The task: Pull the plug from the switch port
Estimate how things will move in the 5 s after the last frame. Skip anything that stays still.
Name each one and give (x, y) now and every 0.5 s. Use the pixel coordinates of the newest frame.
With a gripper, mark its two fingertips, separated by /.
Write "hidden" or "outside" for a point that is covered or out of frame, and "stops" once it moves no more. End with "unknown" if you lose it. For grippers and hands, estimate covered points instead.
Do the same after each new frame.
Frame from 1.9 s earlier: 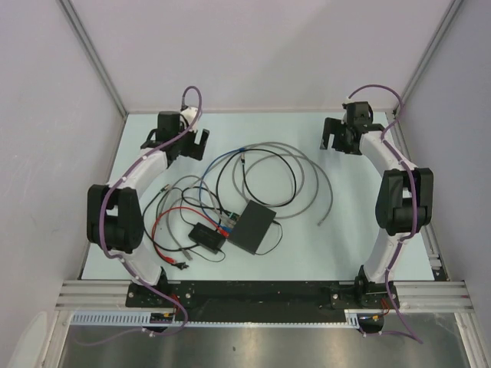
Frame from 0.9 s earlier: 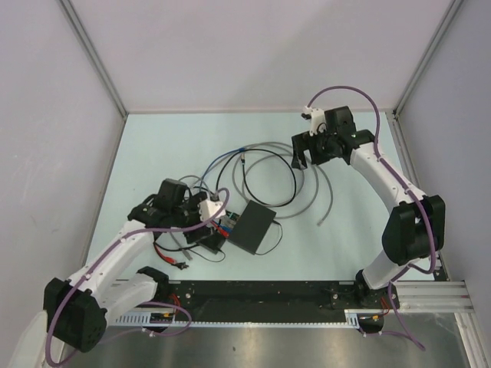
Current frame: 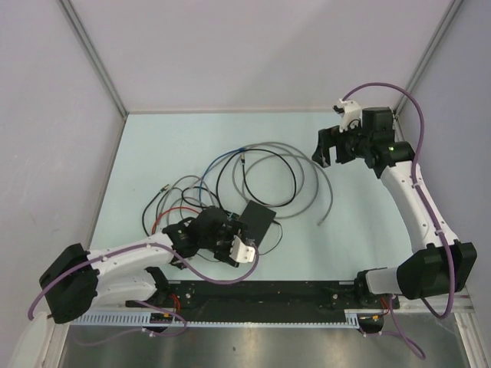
black network switch: (252, 227) (252, 227) (259, 220) (264, 215) stops
small black power plug on thin cord: (276, 222) (276, 222) (282, 213) (286, 205) stops
black ethernet plug with teal clip: (232, 215) hidden hidden hidden hidden (243, 208) stops
robot's left gripper: (244, 229)/(239, 251) (248, 231)/(243, 251) (270, 218)/(265, 238) (266, 199)/(268, 223) (260, 192)/(260, 192) (263, 200)/(263, 200) (261, 198)/(261, 198) (263, 198)/(263, 198) (264, 200)/(264, 200) (263, 206)/(263, 206) (263, 207)/(263, 207)
robot's right gripper: (313, 157)/(335, 149) (320, 156)/(342, 151) (319, 156)/(341, 150) (316, 167)/(335, 157) (302, 182)/(315, 171) (298, 190)/(305, 183) (293, 197)/(296, 192) (285, 202)/(289, 196) (285, 207)/(288, 200) (283, 209)/(285, 201) (283, 209)/(285, 203)

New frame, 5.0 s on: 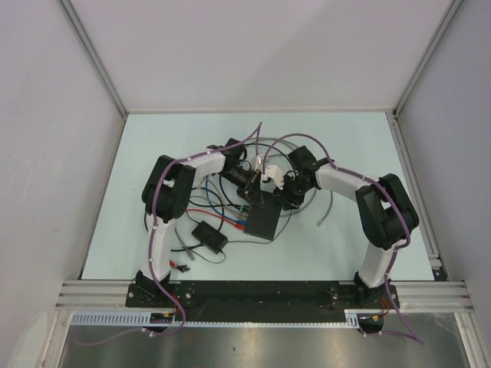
small black power plug on thin cord: (286, 205) (286, 205) (286, 205) (286, 205) (286, 205) (288, 207) (290, 208) (298, 209) (307, 204) (300, 196) (288, 188)
robot's left gripper: (263, 207)/(263, 207) (263, 207)/(263, 207) (263, 207)/(263, 207) (263, 207)/(263, 207) (263, 207)/(263, 207) (263, 208)/(263, 208) (263, 208)/(263, 208) (263, 208)/(263, 208) (259, 200)/(262, 201) (264, 187)/(267, 193) (278, 197)/(281, 203)
robot's right gripper: (284, 209)/(285, 203) (284, 207)/(284, 207) (284, 207)/(285, 207) (285, 207)/(285, 207) (285, 207)/(285, 206) (289, 209)/(289, 209) (290, 209)/(290, 208) (301, 209)/(301, 209) (307, 208)/(307, 207) (290, 196)/(290, 196) (285, 182)/(285, 182)

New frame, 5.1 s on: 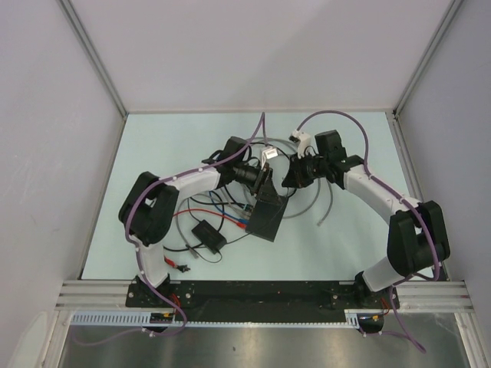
small black power plug on thin cord: (285, 186) (285, 186) (282, 188) (275, 194) (239, 196) (211, 203) (250, 217) (253, 216) (219, 197) (168, 206) hidden
black power adapter: (209, 237) (209, 237) (209, 237) (209, 237) (209, 237) (209, 237) (209, 237) (209, 237) (208, 236) (198, 237) (198, 237)
robot's left gripper: (280, 199)/(282, 203) (282, 198)/(284, 202) (284, 200)/(286, 202) (284, 203)/(284, 203) (238, 192)/(238, 192) (213, 197)/(217, 203) (255, 211)/(258, 220) (267, 219)/(268, 222) (232, 201)/(232, 201) (167, 203)/(174, 206) (220, 182)/(221, 183)
robot's right gripper: (283, 184)/(283, 184) (282, 185)/(282, 185) (280, 184)/(280, 184) (282, 183)/(282, 182) (283, 176)/(299, 171) (289, 176)/(306, 172) (294, 173)/(312, 170) (296, 173)/(313, 170) (295, 174)/(313, 171) (295, 175)/(312, 173) (283, 200)/(294, 195)

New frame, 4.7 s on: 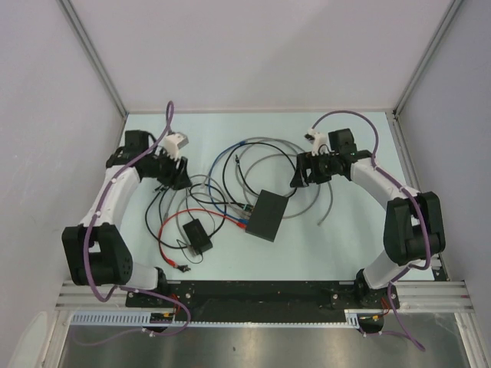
black network switch: (267, 215) (267, 215) (267, 212) (266, 206) (265, 202) stops
robot's left gripper: (183, 178)/(192, 184) (229, 216)/(229, 216) (241, 229)/(241, 229) (248, 227)/(248, 227) (238, 192)/(242, 198) (236, 173)/(242, 178) (233, 168)/(240, 172) (235, 177)/(241, 180) (241, 180)/(245, 181) (242, 191)/(245, 191) (244, 195)/(247, 195)
robot's right gripper: (290, 185)/(305, 181) (288, 206)/(293, 204) (287, 206)/(288, 205) (282, 199)/(283, 198) (291, 184)/(298, 181) (271, 179)/(272, 178) (277, 195)/(277, 195) (270, 203)/(270, 203) stops

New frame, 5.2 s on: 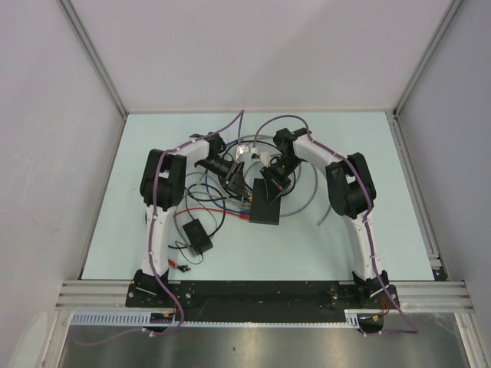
robot's right gripper: (269, 204)/(269, 204) (269, 206)/(269, 206) (270, 209)/(270, 209) (270, 209)/(270, 209) (285, 180)/(285, 180) (269, 183)/(269, 183) (264, 188)/(264, 188) (265, 190)/(265, 190) stops

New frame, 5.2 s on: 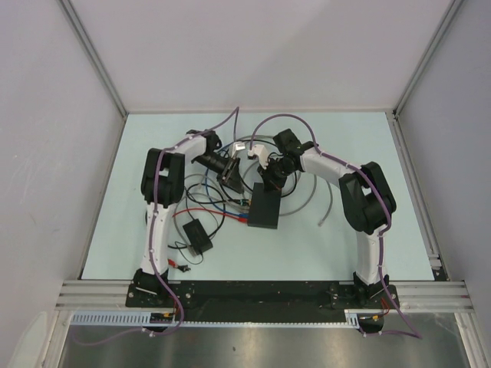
robot's left gripper: (242, 192)/(244, 192) (249, 201)/(250, 200) (250, 202)/(250, 202) (247, 201)/(247, 201) (246, 196)/(246, 196) (226, 191)/(230, 195) (211, 200)/(216, 207) (208, 198)/(211, 204) (210, 194)/(213, 199) (212, 208)/(214, 212) (204, 209)/(204, 209)

